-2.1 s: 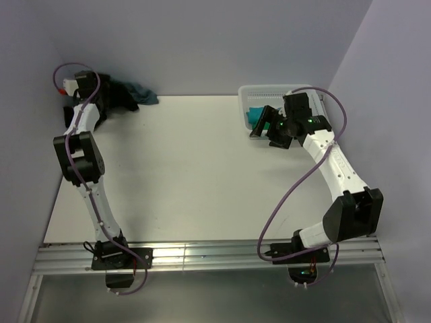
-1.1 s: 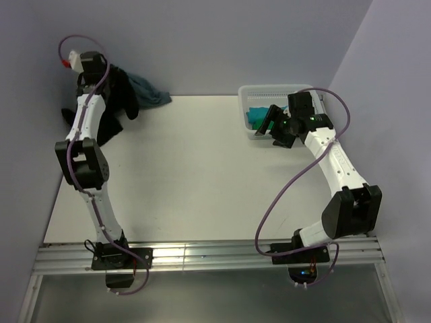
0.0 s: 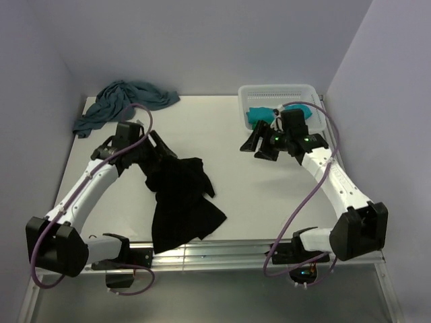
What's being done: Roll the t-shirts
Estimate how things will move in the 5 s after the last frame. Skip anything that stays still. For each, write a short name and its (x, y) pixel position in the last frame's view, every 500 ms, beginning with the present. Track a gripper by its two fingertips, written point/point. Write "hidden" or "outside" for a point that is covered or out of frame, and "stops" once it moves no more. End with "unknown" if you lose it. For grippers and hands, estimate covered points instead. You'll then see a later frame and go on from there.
black t-shirt with blue star: (181, 200) (181, 200) (181, 198) (181, 190) (179, 180) (178, 178) (177, 177) (177, 177) (176, 171) (179, 154) (183, 149)
robot's left gripper: (163, 166)/(175, 156) (160, 162)/(176, 152) (163, 184)/(179, 175) (144, 158)/(144, 158) (127, 149)/(137, 131) (125, 152)/(137, 133) (110, 158)/(116, 135) (110, 162)/(116, 139) (116, 163)/(123, 140) (138, 160)/(150, 140) (151, 172)/(164, 155)
robot's right gripper: (241, 149)/(254, 155) (216, 196)/(227, 195) (219, 218)/(228, 216) (232, 195)/(232, 195) (237, 152)/(247, 153) (206, 208)/(214, 203) (192, 241)/(197, 234) (186, 237)/(193, 230) (202, 214)/(202, 214) (219, 131)/(219, 131) (236, 122)/(236, 122)

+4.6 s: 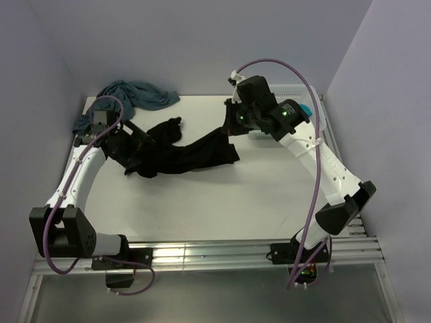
black t-shirt with blue star: (179, 151) (183, 149) (183, 149) (180, 149) (181, 140) (186, 153) (187, 153) (187, 154) (186, 154) (186, 154) (190, 152)
robot's left gripper: (141, 161)/(153, 142) (151, 175)/(162, 157) (147, 165)/(153, 149) (136, 137)/(136, 137) (143, 107)/(144, 106) (137, 153)/(155, 138) (136, 179)/(143, 163) (141, 183)/(144, 176) (143, 186)/(146, 181) (143, 179)/(147, 174) (145, 164)/(145, 164)
robot's right gripper: (223, 130)/(223, 130) (236, 122)/(236, 122) (235, 125)/(235, 125) (233, 129)/(233, 129) (249, 115)/(249, 115) (253, 127)/(253, 127) (254, 128)/(254, 128) (251, 127)/(251, 127) stops

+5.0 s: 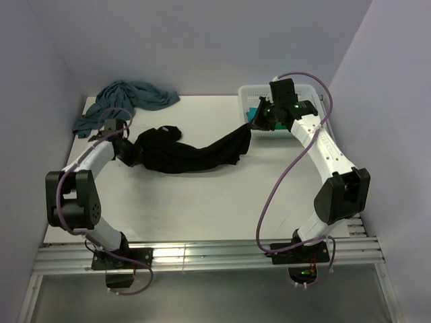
black t-shirt with blue star: (190, 151) (183, 140) (175, 164) (168, 194) (159, 175) (150, 105) (145, 108) (143, 153) (139, 136) (135, 105) (139, 94)
robot's left gripper: (145, 161)/(145, 161) (109, 111)/(109, 111) (85, 63)/(85, 63) (54, 118)/(54, 118) (42, 40)/(42, 40) outside outside (23, 25)/(23, 25) outside outside (59, 42)/(59, 42)
robot's right gripper: (249, 126)/(249, 126) (248, 98)/(248, 98) (268, 102)/(268, 102) (364, 133)/(364, 133) (299, 109)/(299, 109) (260, 45)/(260, 45) (276, 63)/(276, 63) (302, 85)/(302, 85) (266, 55)/(266, 55) (253, 19)/(253, 19) (263, 78)/(263, 78)

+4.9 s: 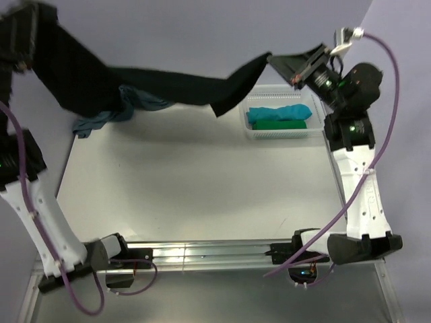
black t-shirt with blue star: (131, 79) (168, 154) (172, 176) (172, 175) (172, 170) (172, 167) stops
white plastic basket: (281, 111) (281, 111) (281, 111) (281, 111) (281, 111) (283, 111) (290, 110) (297, 109) (303, 107) stops
rolled turquoise t-shirt: (279, 114) (279, 114) (279, 114) (279, 114) (279, 114) (280, 114) (287, 112) (294, 111) (300, 109) stops
rolled green t-shirt: (279, 124) (279, 124) (279, 124) (279, 124) (279, 124) (281, 124) (288, 123) (295, 122) (301, 121) stops
robot's left gripper: outside (125, 167)/(125, 167) (144, 212)/(144, 212) (127, 201)/(127, 201) (112, 187)/(112, 187) (106, 179)/(106, 179) (105, 174)/(106, 172) (109, 172)/(112, 169) (113, 171)/(116, 168) stops
robot's right gripper: (268, 57)/(268, 57) (256, 167)/(256, 167) (261, 229)/(261, 229) (264, 227)/(264, 227) (261, 201)/(261, 201) (255, 191)/(255, 191) (242, 144)/(253, 146) (226, 127)/(234, 128) (251, 121)/(261, 125) (243, 128)/(251, 131) (234, 133)/(244, 135)

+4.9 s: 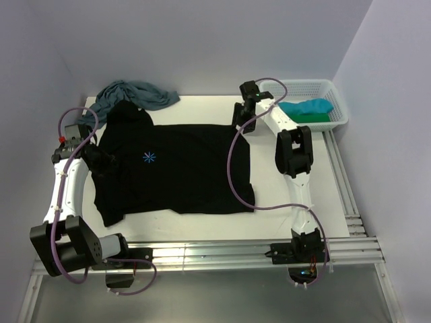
black t-shirt with blue star: (172, 166) (173, 166) (175, 164) (178, 162) (179, 161) (179, 161) (180, 160) (184, 160) stops
robot's left gripper: (113, 169)/(116, 165) (114, 169)/(117, 165) (121, 170)/(124, 167) (122, 169)/(126, 164) (102, 172)/(111, 160) (93, 178)/(100, 165) (97, 181)/(104, 168) (109, 184)/(117, 172) (113, 172)/(121, 161) (114, 172)/(122, 162) (116, 177)/(122, 170)
robot's right gripper: (233, 131)/(243, 133) (242, 134)/(242, 134) (249, 113)/(249, 113) (248, 118)/(260, 120) (256, 170)/(267, 173) (251, 186)/(258, 189) (264, 189)/(264, 189) (273, 189)/(278, 191) (266, 166)/(271, 168) (262, 169)/(267, 170) (262, 169)/(267, 170)

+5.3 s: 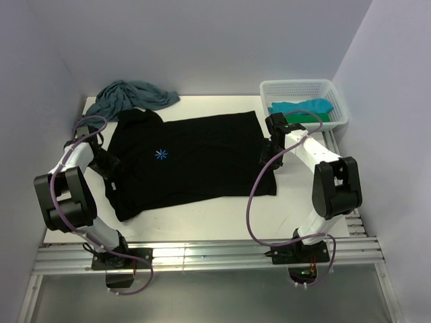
robot's left gripper: (117, 177)/(122, 171) (118, 182)/(124, 176) (119, 184)/(124, 178) (119, 184)/(124, 178) (119, 184)/(124, 178) (120, 184)/(125, 178) (120, 184)/(125, 178) (120, 184)/(125, 178) (122, 187)/(126, 182) (122, 180)/(122, 180) (115, 171)/(115, 171)
robot's right gripper: (262, 169)/(266, 170) (261, 172)/(268, 174) (264, 169)/(272, 171) (267, 170)/(272, 172) (269, 172)/(269, 172) (266, 170)/(273, 172) (268, 173)/(274, 174) (271, 174)/(271, 174) (271, 172)/(271, 172) (271, 172)/(271, 172) (271, 168)/(271, 168)

